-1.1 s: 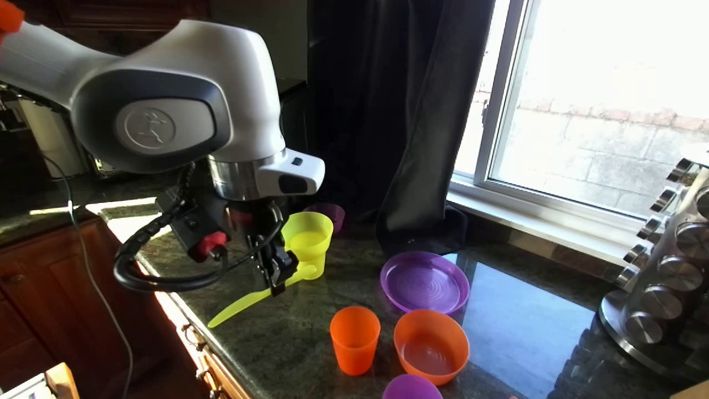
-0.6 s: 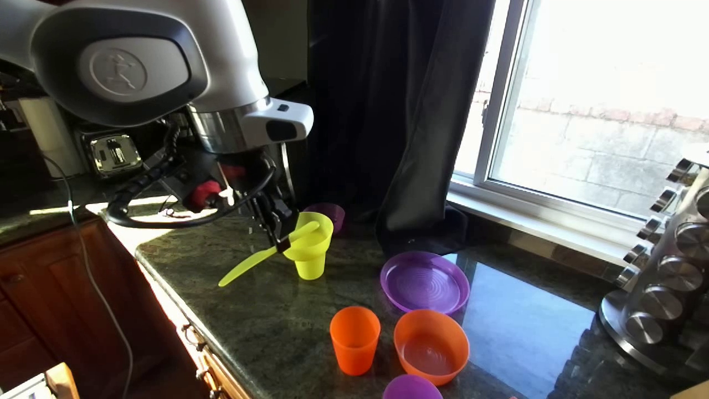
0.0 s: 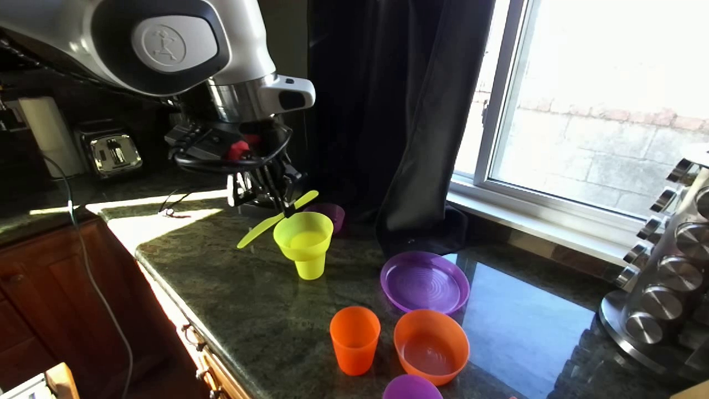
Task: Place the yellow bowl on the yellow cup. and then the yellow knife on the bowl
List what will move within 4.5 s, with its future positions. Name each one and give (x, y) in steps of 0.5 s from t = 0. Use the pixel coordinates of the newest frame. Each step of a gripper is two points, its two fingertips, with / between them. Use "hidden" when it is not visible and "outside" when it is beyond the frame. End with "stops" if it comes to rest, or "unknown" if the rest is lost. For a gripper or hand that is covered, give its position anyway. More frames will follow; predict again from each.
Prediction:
yellow plastic knife: (277, 218) (288, 219) (295, 224) (296, 226) stops
gripper: (291, 215)/(286, 212) (302, 215)/(296, 213) (306, 220)/(301, 218) (306, 222)/(300, 220) (306, 222)/(300, 220) (306, 223)/(300, 221) (306, 223)/(300, 221) (316, 224)/(292, 216) (321, 215)/(288, 203) (301, 206)/(270, 190)

